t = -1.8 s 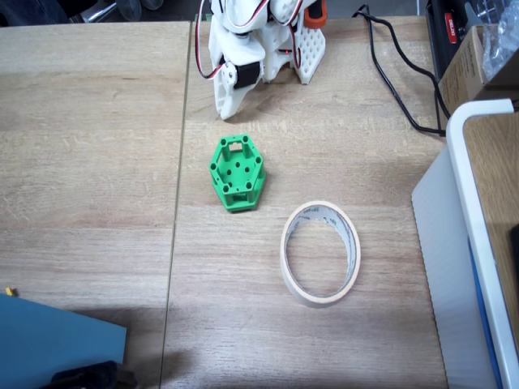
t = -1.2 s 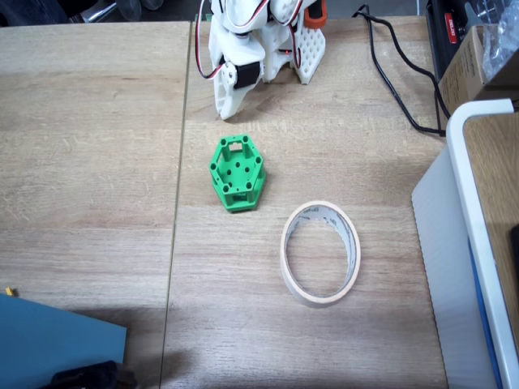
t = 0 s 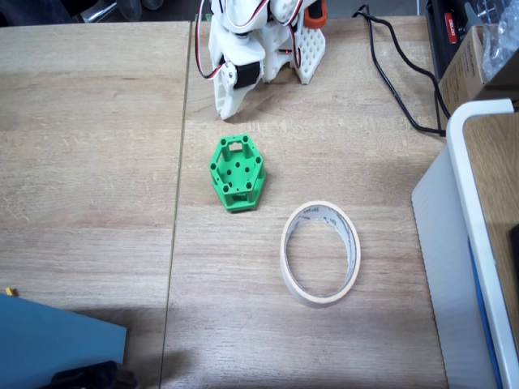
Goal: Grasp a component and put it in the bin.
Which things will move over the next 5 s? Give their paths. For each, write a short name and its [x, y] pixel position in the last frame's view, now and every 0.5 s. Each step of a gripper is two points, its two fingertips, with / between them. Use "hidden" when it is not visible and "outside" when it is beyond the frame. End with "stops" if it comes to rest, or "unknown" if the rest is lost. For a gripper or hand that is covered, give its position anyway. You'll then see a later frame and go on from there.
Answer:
gripper: [220, 113]/[220, 113] [200, 112]/[201, 112] [214, 124]/[223, 129] [212, 131]/[229, 140] [210, 142]/[227, 150] [220, 138]/[235, 146] [220, 138]/[235, 146] [214, 141]/[230, 149] [210, 150]/[226, 157] [219, 147]/[234, 154] [221, 148]/[235, 154]

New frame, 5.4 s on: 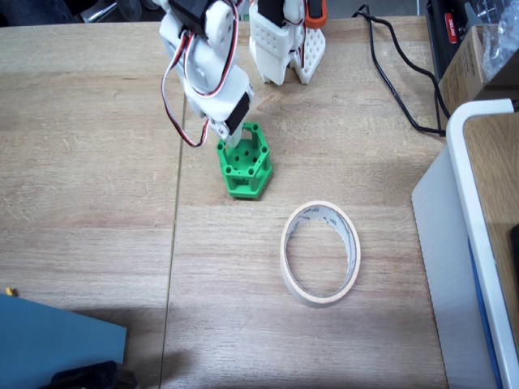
green hexagonal plastic component: [244, 160] [220, 161] [237, 173] [259, 189] [286, 233] [316, 243] [320, 245] stops
gripper: [221, 147]/[223, 148] [209, 153]/[211, 153] [238, 165]/[240, 165] [265, 177]/[267, 177] [295, 209]/[296, 209] [330, 213]/[331, 213] [332, 214]/[333, 214] [329, 215]/[331, 215] [330, 216]/[338, 215] [330, 216]/[344, 215] [293, 205]/[309, 206]

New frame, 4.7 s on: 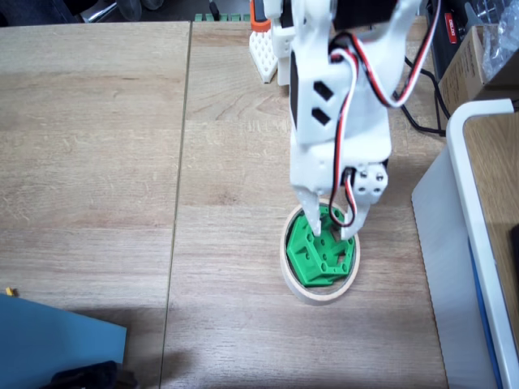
gripper: [325, 216]/[340, 214] [264, 194]/[277, 195] [178, 139]/[178, 139] [172, 100]/[172, 100] [194, 108]/[194, 108] [200, 111]/[200, 111] [207, 116]/[207, 116] [213, 120]/[213, 120] [220, 121]/[220, 121] stops

